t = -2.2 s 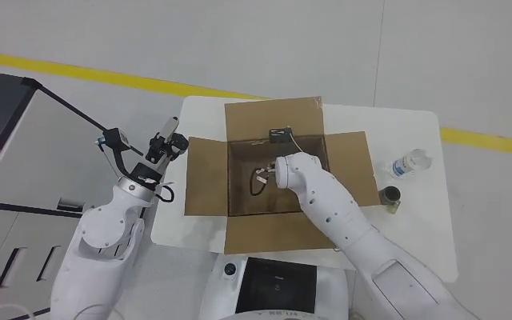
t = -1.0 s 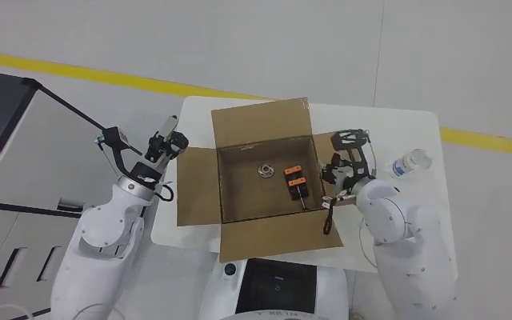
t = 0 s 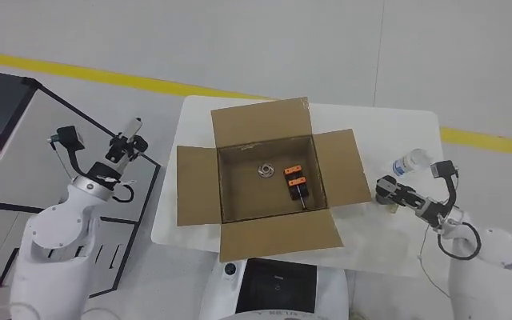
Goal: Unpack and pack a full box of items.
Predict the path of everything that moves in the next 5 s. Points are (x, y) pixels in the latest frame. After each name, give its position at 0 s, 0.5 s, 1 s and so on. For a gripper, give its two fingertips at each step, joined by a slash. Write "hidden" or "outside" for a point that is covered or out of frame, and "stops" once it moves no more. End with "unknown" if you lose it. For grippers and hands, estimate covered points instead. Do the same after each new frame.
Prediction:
round metal flange: (266, 170) (266, 170) (269, 170) (272, 170) (275, 170) stops
black and orange vise: (297, 184) (297, 184) (300, 184) (303, 184) (305, 188) stops
robot's left gripper: (140, 138)/(137, 118) (144, 150)/(150, 132) (152, 161)/(164, 143) (155, 161)/(168, 142) (160, 160)/(174, 142) (158, 158)/(171, 139) (160, 157)/(173, 140) (166, 144)/(171, 129) (156, 135)/(150, 120) stops
robot's right gripper: (377, 181)/(377, 182) (375, 184)/(379, 188) (357, 186)/(357, 188) (364, 185)/(364, 185) (367, 199)/(366, 199) (356, 203)/(355, 203) (373, 210)/(371, 209) (390, 193)/(398, 164) (279, 174)/(302, 136) (283, 202)/(288, 157) (293, 203)/(288, 158)

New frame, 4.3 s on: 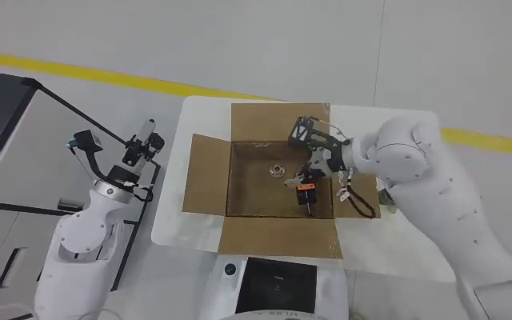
robot's right gripper: (285, 188)/(303, 147) (291, 202)/(286, 163) (293, 203)/(288, 157) (278, 198)/(274, 175) (277, 186)/(276, 170) (278, 182)/(278, 167) (270, 184)/(268, 167) (270, 184)/(268, 167) (277, 181)/(276, 163) stops

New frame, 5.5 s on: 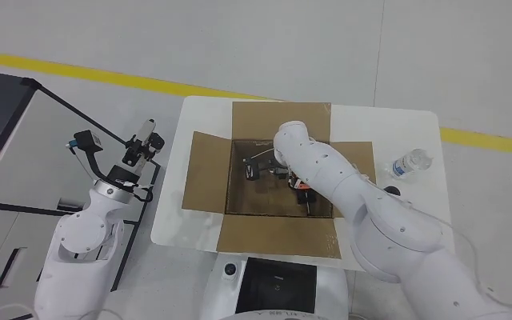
robot's right gripper: (277, 179)/(275, 165) (278, 174)/(276, 161) (278, 179)/(275, 166) (278, 179)/(276, 169) (279, 181)/(277, 168) (277, 180)/(275, 171) (273, 175)/(270, 166) (270, 169)/(267, 160) (267, 167)/(265, 157) (259, 166)/(257, 156) (295, 187)/(296, 174)

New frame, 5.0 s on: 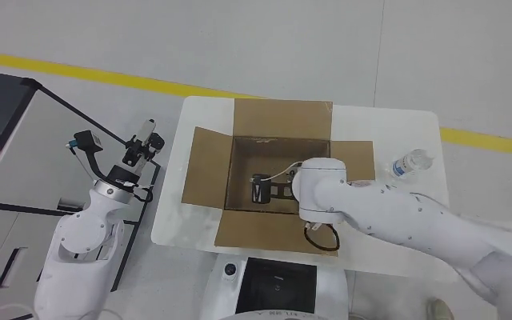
robot's right gripper: (295, 187)/(296, 174) (314, 189)/(314, 177) (337, 185)/(341, 172) (379, 206)/(386, 195) (398, 238)/(405, 228) (404, 247)/(412, 238) (408, 253)/(416, 244) (411, 240)/(419, 232) (402, 236)/(409, 227) (395, 234)/(402, 226) (389, 231)/(396, 224)

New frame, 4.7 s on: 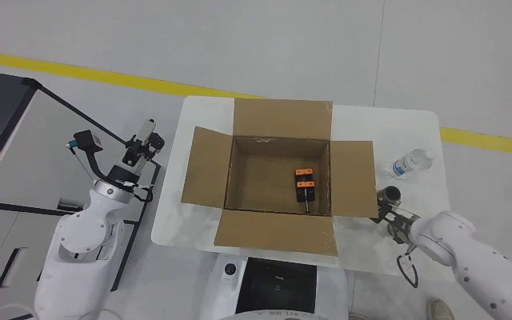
robot's right gripper: (392, 233)/(399, 225) (386, 233)/(396, 221) (385, 230)/(398, 215) (426, 213)/(444, 199) (429, 184)/(446, 159) (366, 202)/(368, 172) (339, 197)/(341, 165) (269, 166)/(260, 135) (266, 186)/(260, 168) (292, 184)/(288, 169) (292, 186)/(287, 169)

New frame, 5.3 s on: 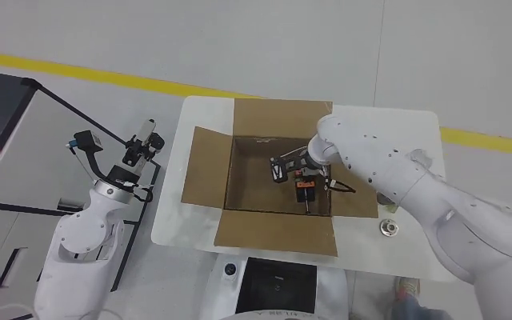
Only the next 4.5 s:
black and orange vise: (305, 187) (303, 188) (301, 188) (299, 189) (280, 178) (288, 170) (340, 170) (396, 183) (430, 204) (465, 225)
robot's right gripper: (298, 183)/(295, 170) (302, 179)/(299, 165) (303, 181)/(300, 167) (295, 178)/(295, 176) (274, 165)/(274, 163) (282, 152)/(281, 150) (348, 149)/(349, 147) (407, 174)/(409, 171) (404, 183)/(406, 181) (502, 207)/(505, 205)

